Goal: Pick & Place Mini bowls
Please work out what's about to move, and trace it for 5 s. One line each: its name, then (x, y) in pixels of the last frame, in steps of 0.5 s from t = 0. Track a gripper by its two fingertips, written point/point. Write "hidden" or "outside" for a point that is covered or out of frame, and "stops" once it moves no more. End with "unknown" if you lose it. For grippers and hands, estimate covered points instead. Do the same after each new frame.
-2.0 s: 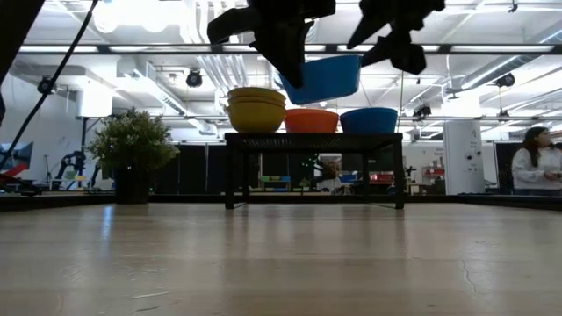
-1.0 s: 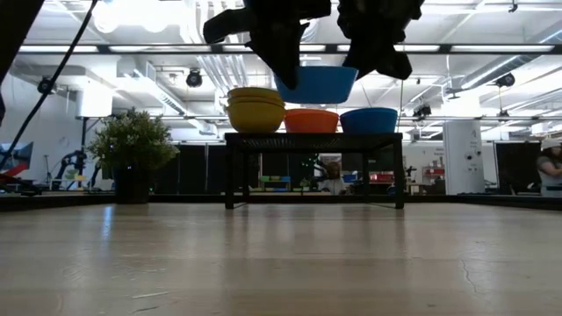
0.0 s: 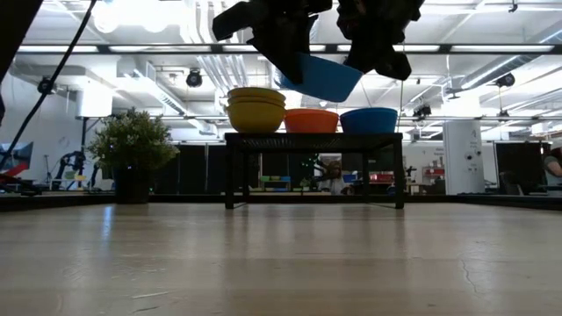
blue bowl: (321, 77) (334, 85) (362, 75) (368, 59) (374, 87) (371, 103) (371, 108) (371, 111) (371, 111) (370, 114) (370, 116)
robot's left gripper: (303, 78)/(296, 83) (305, 77)/(298, 81) (302, 39)/(297, 42) (287, 18)/(285, 20) outside/(276, 0) outside outside outside outside outside/(273, 0) (220, 29)/(220, 29)
robot's right gripper: (343, 94)/(343, 94) (355, 104)/(355, 104) (375, 99)/(375, 99) (382, 68)/(382, 68) (388, 103)/(388, 103) (384, 113)/(384, 113) (384, 111)/(385, 112) (378, 98)/(383, 102) (388, 97)/(388, 97) (390, 114)/(390, 114) (396, 53)/(396, 53)

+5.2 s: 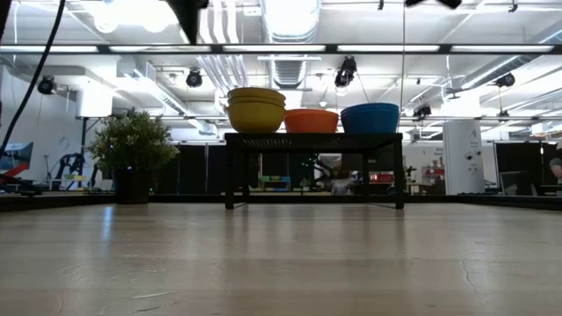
orange bowl: hidden hidden hidden hidden hidden hidden hidden hidden (145, 25) (294, 72) (315, 155)
robot's left gripper: (192, 44)/(191, 40) (64, 89)/(54, 82) outside outside outside outside outside outside (184, 34)/(184, 34) (264, 93)/(264, 93) (274, 166)/(274, 166)
robot's right gripper: (406, 20)/(406, 20) (424, 2)/(424, 2) (425, 6)/(425, 6) (424, 7)/(424, 7) (415, 17)/(415, 17) (415, 16)/(415, 16) (416, 14)/(416, 15) (414, 11)/(414, 11) stops

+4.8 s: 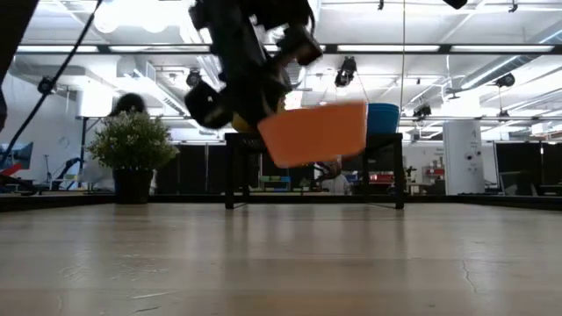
orange bowl: (314, 134) (316, 187) (318, 195) (322, 199) stops
robot's left gripper: (271, 143)/(271, 143) (270, 184)/(270, 184) (268, 186)/(272, 185) (267, 169)/(278, 162) (268, 82)/(275, 74) (242, 12)/(247, 4) (237, 12)/(241, 5) (233, 16)/(237, 10) stops
robot's right gripper: (415, 8)/(415, 8) (415, 8)/(415, 8) (415, 8)/(415, 8) (415, 8)/(415, 8) (416, 12)/(416, 12) (428, 33)/(428, 33) (398, 61)/(397, 65) (387, 122)/(382, 132) (348, 168)/(349, 176) (336, 193)/(338, 197) (339, 209)/(341, 212)

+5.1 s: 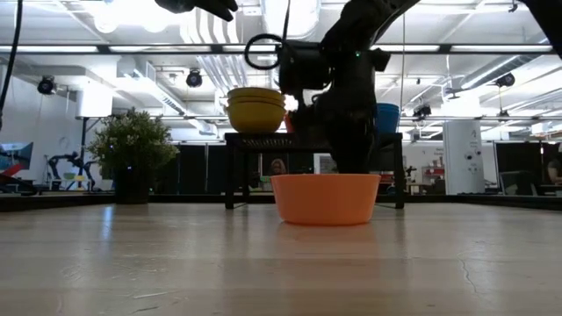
orange bowl: (326, 199) (347, 192) (358, 78) (349, 34) (336, 65) (323, 97) (318, 99) (314, 101) (314, 108) (314, 114) (314, 118)
robot's right gripper: (340, 216)/(342, 219) (342, 214)/(342, 215) (350, 126)/(350, 126) (352, 68)/(352, 69) (340, 91)/(340, 91) (332, 116)/(332, 116) (324, 113)/(324, 113) (325, 121)/(325, 121) (325, 125)/(325, 125) (323, 119)/(327, 122) (337, 68)/(339, 70)

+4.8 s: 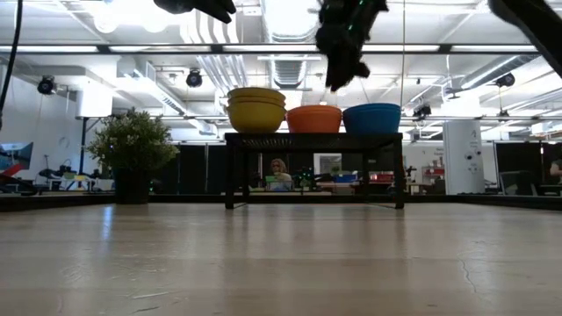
robot's left gripper: (229, 19)/(233, 12) outside outside outside outside outside outside outside outside (136, 12)/(136, 12) (135, 20)/(135, 20)
robot's right gripper: (328, 97)/(332, 101) (353, 3)/(354, 4) outside outside outside outside outside outside outside outside outside

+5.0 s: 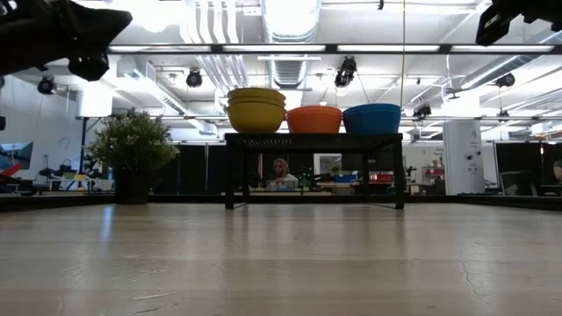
robot's left gripper: (135, 20)/(135, 20) (137, 44)/(137, 44) (136, 75)/(136, 75) (136, 81)/(136, 81) (135, 83)/(135, 83) (130, 81)/(130, 81) (130, 81)/(130, 81) (131, 76)/(131, 76) stops
robot's right gripper: outside (462, 17)/(462, 17) (455, 37)/(455, 37) (451, 53)/(451, 53) (447, 86)/(447, 86) stops

